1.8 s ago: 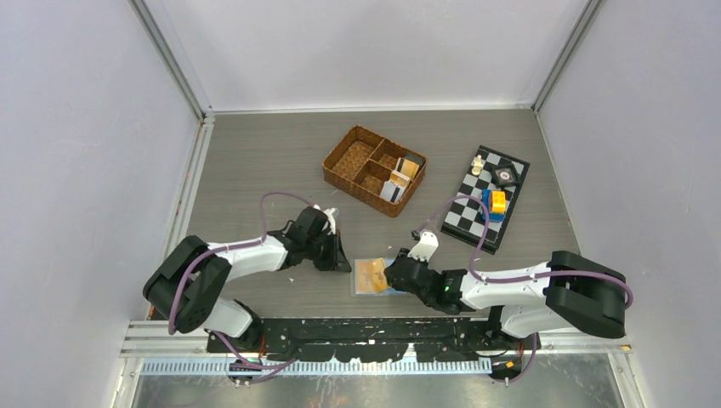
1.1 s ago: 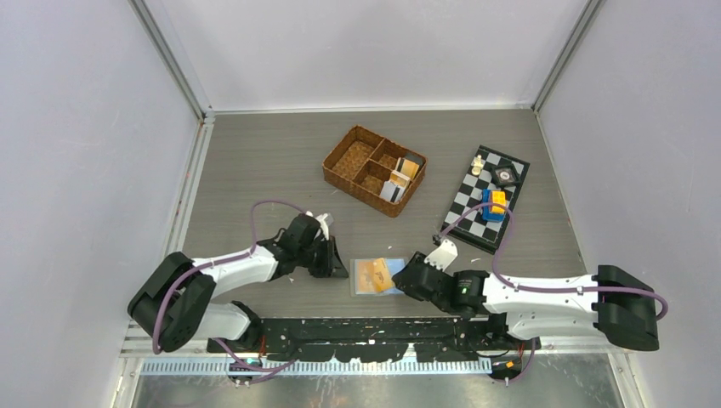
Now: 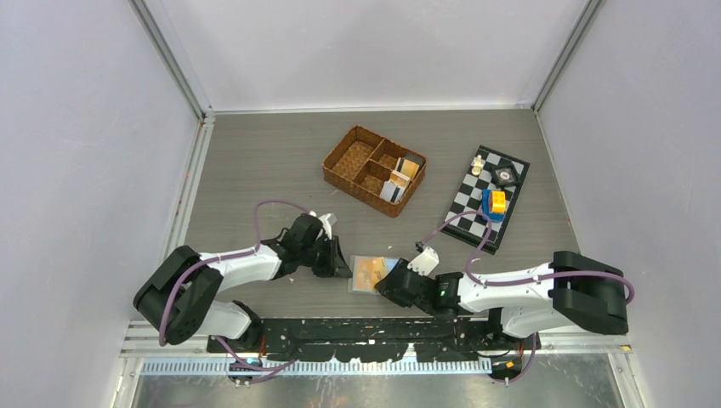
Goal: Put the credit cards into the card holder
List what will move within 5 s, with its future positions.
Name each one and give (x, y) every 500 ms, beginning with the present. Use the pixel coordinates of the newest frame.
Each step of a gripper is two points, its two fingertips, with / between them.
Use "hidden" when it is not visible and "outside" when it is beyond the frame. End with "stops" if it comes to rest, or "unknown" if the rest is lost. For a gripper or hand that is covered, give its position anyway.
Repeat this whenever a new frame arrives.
robot's left gripper: (349, 274)/(352, 274) (348, 275)/(349, 275) (348, 275)/(348, 275) (349, 280)/(350, 280) (347, 279)/(349, 279) (344, 278)/(354, 275) (348, 278)/(354, 276) (348, 278)/(353, 276) (343, 275)/(348, 273) (329, 243)/(347, 239) (299, 207)/(326, 211)
robot's right gripper: (377, 286)/(383, 289) (377, 286)/(381, 289) (378, 284)/(381, 285) (370, 277)/(372, 278) (367, 264)/(376, 268) (379, 254)/(395, 257) (375, 262)/(389, 263) (364, 269)/(376, 269) (360, 272)/(374, 270) (383, 210)/(409, 213) (398, 176)/(422, 177)

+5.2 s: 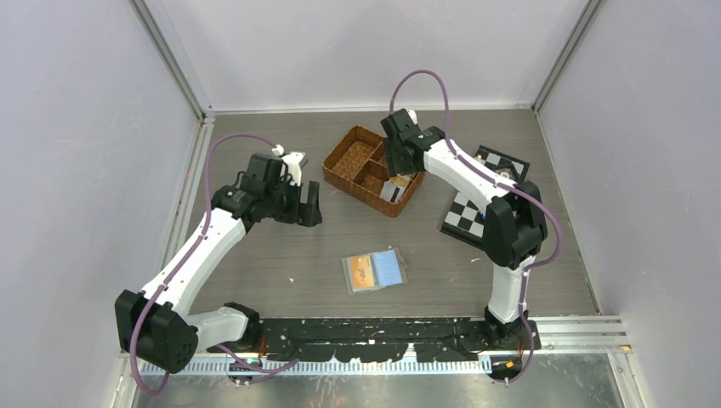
orange credit card: (404, 172) (404, 174) hidden hidden hidden (385, 175) (376, 210) (363, 262) (361, 272) (364, 267) (366, 264)
robot's left gripper: (294, 214)/(321, 219) (293, 214)/(320, 219) (292, 214)/(320, 220) (292, 215)/(320, 220) (292, 215)/(320, 221) (301, 220)/(325, 226) (341, 236)/(351, 250) (361, 264)/(360, 276) (361, 270)/(361, 271) (362, 263)/(362, 263) (365, 256)/(366, 256)
robot's right gripper: (397, 173)/(418, 169) (400, 184)/(415, 175) (407, 177)/(417, 170) (410, 173)/(413, 171) (411, 169)/(411, 169) (401, 164)/(401, 164) (392, 246)/(392, 246) (381, 270)/(381, 270) (378, 270)/(385, 263) (398, 246)/(424, 245) (392, 256)/(412, 254)

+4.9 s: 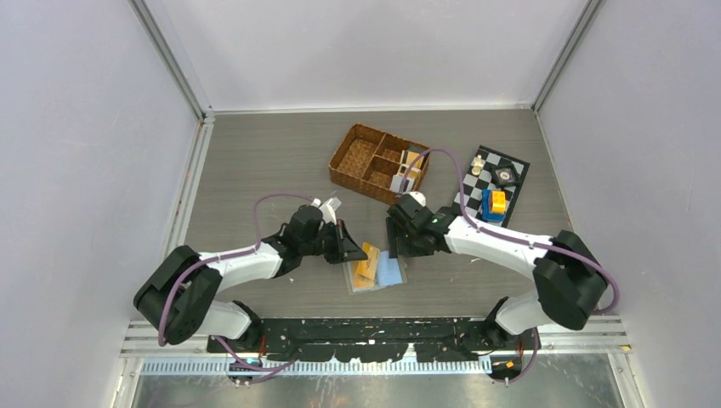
robot's right gripper: (392, 254)/(413, 252) (403, 260)/(406, 260) stops

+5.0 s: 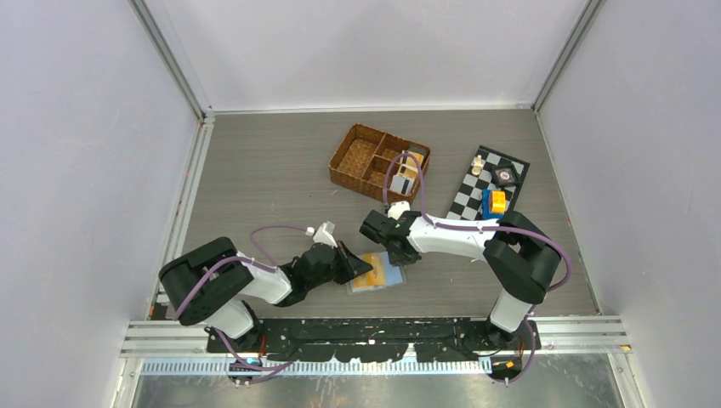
robot's left gripper: (370, 266)/(371, 265) (369, 267)/(372, 265) (359, 267)/(369, 263) (365, 268)/(374, 266) (371, 268)/(380, 266) (364, 272)/(374, 270) (356, 273)/(371, 273) (355, 269)/(366, 268) (357, 276)/(365, 275) (357, 276)/(363, 275) (353, 272)/(359, 271)
robot's right gripper: (405, 261)/(406, 261) (405, 261)/(407, 261) (406, 261)/(407, 261) (406, 261)/(407, 261) (407, 262)/(408, 262) (407, 262)/(408, 262) (402, 256)/(419, 256) (390, 286)/(402, 291) (378, 287)/(384, 291) (381, 287)/(383, 288) (379, 283)/(379, 283)

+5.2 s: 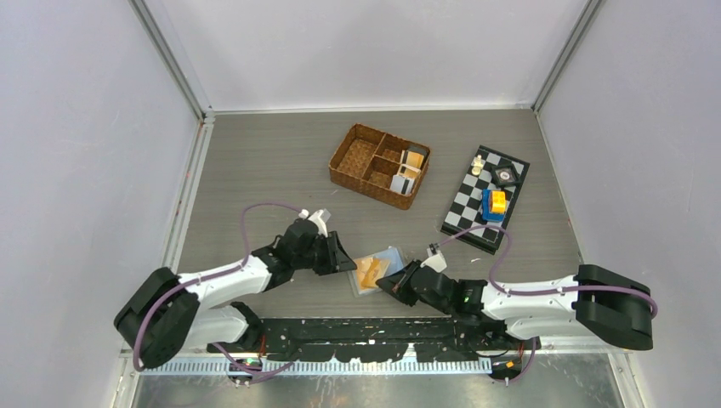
clear and blue card holder: (376, 271) (380, 268) (381, 268) (381, 268) (382, 268) (383, 268) (383, 268) (377, 271) (370, 274) (358, 277) (358, 277)
orange credit card: (364, 274) (369, 276) (371, 277) (372, 278) (372, 276) (373, 275) (373, 275) (366, 275) (357, 276) (345, 277) (345, 277)
orange credit card: (375, 273) (368, 272) (364, 264) (362, 258) (356, 258) (348, 259) (343, 258) (342, 251) (341, 241) (344, 259) (347, 278)
robot's left gripper: (349, 267)/(356, 265) (344, 263)/(351, 260) (347, 258)/(356, 255) (354, 257)/(359, 255) (356, 257)/(356, 257) (344, 258)/(344, 257) (339, 257)/(340, 257) (338, 257)/(339, 256) (335, 246)/(336, 246) (342, 256)/(343, 256) (344, 278)/(344, 278)
robot's right gripper: (378, 282)/(378, 282) (373, 283)/(373, 283) (369, 275)/(369, 275) (368, 270)/(368, 270) (369, 266)/(382, 268) (400, 242)/(421, 242) (401, 246)/(412, 243) (402, 246)/(404, 245) (405, 257)/(405, 257) (390, 272)/(390, 272) (394, 272)/(394, 272)

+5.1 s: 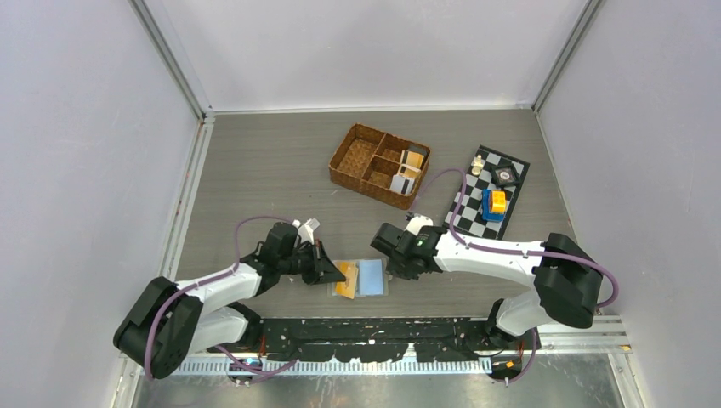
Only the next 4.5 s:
orange credit card: (347, 280) (348, 280) (350, 280) (351, 278) (353, 276) (355, 276) stops
robot's left gripper: (344, 278)/(344, 278) (347, 277)/(348, 276) (348, 278)/(348, 277) (349, 274)/(349, 274) (352, 274)/(353, 274) (354, 274)/(354, 273) (355, 274)/(355, 274) stops

